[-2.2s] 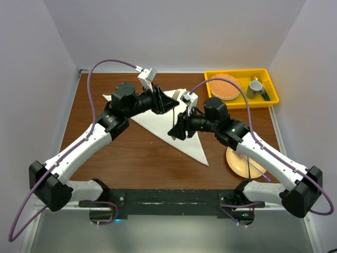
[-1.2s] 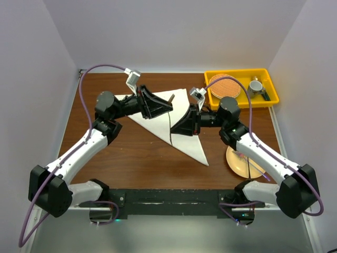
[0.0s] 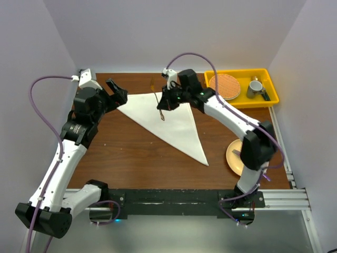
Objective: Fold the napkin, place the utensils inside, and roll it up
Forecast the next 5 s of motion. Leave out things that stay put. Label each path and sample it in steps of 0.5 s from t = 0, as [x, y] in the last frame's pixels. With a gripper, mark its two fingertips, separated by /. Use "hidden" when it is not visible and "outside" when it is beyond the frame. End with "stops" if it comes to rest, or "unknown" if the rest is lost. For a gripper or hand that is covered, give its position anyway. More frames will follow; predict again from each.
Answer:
gold fork: [157, 100] [152, 117] [152, 120] [151, 122] [150, 123] stops
robot's left gripper: [110, 98]/[126, 91] [100, 107]/[117, 99] [100, 109]/[118, 102] [100, 111]/[118, 104] [101, 111]/[118, 104] [101, 111]/[118, 104] [92, 113]/[104, 101] [104, 116]/[112, 107] [103, 95]/[108, 90] [108, 94]/[108, 94] [141, 92]/[141, 92]
robot's right gripper: [158, 108]/[158, 108] [157, 123]/[157, 122] [158, 125]/[158, 125] [157, 127]/[157, 127] [156, 129]/[156, 128] [155, 129]/[157, 128] [151, 130]/[156, 125] [169, 111]/[178, 106] [176, 127]/[185, 122] [176, 128]/[185, 122] [182, 137]/[191, 132]

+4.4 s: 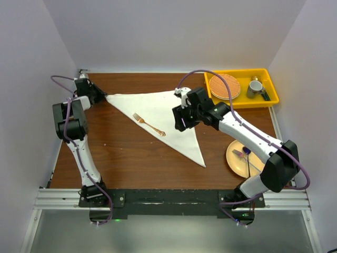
robot's left gripper: [107, 94]/[107, 94] [136, 88]/[136, 88] [162, 115]/[162, 115] [164, 122]/[164, 122] [163, 127]/[167, 126] [173, 122]/[177, 123] [197, 157]/[200, 163] [202, 160]/[204, 169] [206, 163]/[206, 163] [183, 117]/[183, 117] [153, 109]/[153, 109]
robot's right gripper: [176, 127]/[185, 122] [181, 136]/[190, 131] [187, 145]/[196, 141] [187, 145]/[197, 142] [186, 145]/[196, 142] [201, 140]/[213, 140] [227, 129]/[239, 133] [225, 131]/[237, 134] [223, 131]/[235, 135] [221, 131]/[233, 135] [220, 131]/[232, 134]

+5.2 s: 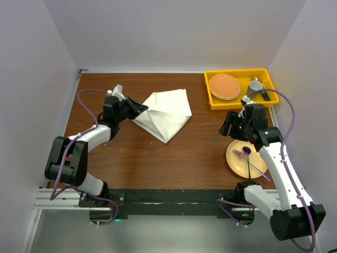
robot's left gripper: [147, 107]/[147, 107] [138, 108]/[138, 108] [139, 110]/[139, 110] [136, 108]/[137, 108] [130, 111]/[132, 109] [126, 97]/[129, 95] [135, 108]/[137, 106] [134, 112]/[136, 111] [135, 107]/[139, 105] [118, 111]/[125, 107] [118, 128]/[125, 123]
robot's right gripper: [220, 131]/[232, 134] [219, 131]/[231, 135] [218, 131]/[230, 135] [217, 131]/[229, 134] [214, 130]/[227, 133] [186, 120]/[198, 121] [170, 111]/[175, 111] [178, 114]/[182, 114] [183, 115]/[189, 114] [164, 119]/[177, 110] [150, 133]/[158, 124]

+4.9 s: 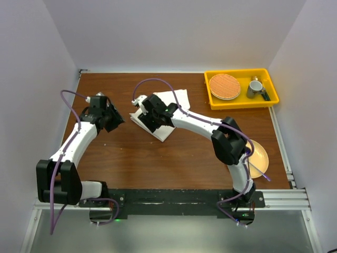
robot's left gripper: [118, 126]/[124, 121] [119, 127]/[126, 122] [120, 128]/[127, 123] [120, 128]/[127, 123] [127, 134]/[134, 127] [126, 129]/[133, 122] [130, 122]/[135, 117] [128, 122]/[135, 115] [131, 124]/[138, 118] stops
robot's right gripper: [150, 128]/[157, 121] [148, 133]/[155, 124] [148, 134]/[154, 127] [151, 130]/[153, 128] [150, 130]/[151, 129] [147, 132]/[148, 131] stops

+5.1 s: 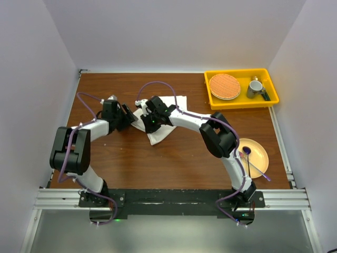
robot's left gripper: [128, 125]/[137, 119] [130, 133]/[139, 126] [134, 134]/[142, 126] [114, 130]/[124, 121] [107, 133]/[117, 124] [106, 133]/[115, 123] [112, 143]/[120, 132] [120, 138]/[128, 126] [132, 135]/[140, 125] [134, 131]/[141, 123] [136, 128]/[136, 128]

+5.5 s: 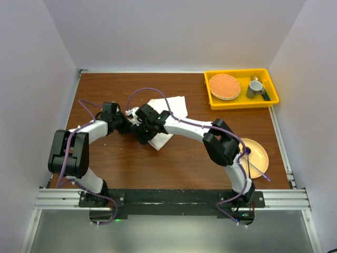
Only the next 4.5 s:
robot's left gripper: [136, 128]/[136, 128] [136, 130]/[136, 130] [137, 130]/[137, 130] [136, 130]/[136, 130] [131, 118]/[135, 116] [144, 120]/[145, 120] [148, 125]/[148, 125] [150, 124]/[150, 124] [152, 121]/[152, 121] [153, 119]/[153, 119]
robot's right gripper: [141, 142]/[148, 136] [140, 139]/[147, 130] [141, 141]/[147, 132] [144, 136]/[145, 134] [145, 134]/[145, 134] [148, 133]/[148, 133] [149, 133]/[149, 134] [149, 134]/[150, 134] [149, 128]/[156, 128] [151, 144]/[162, 133]

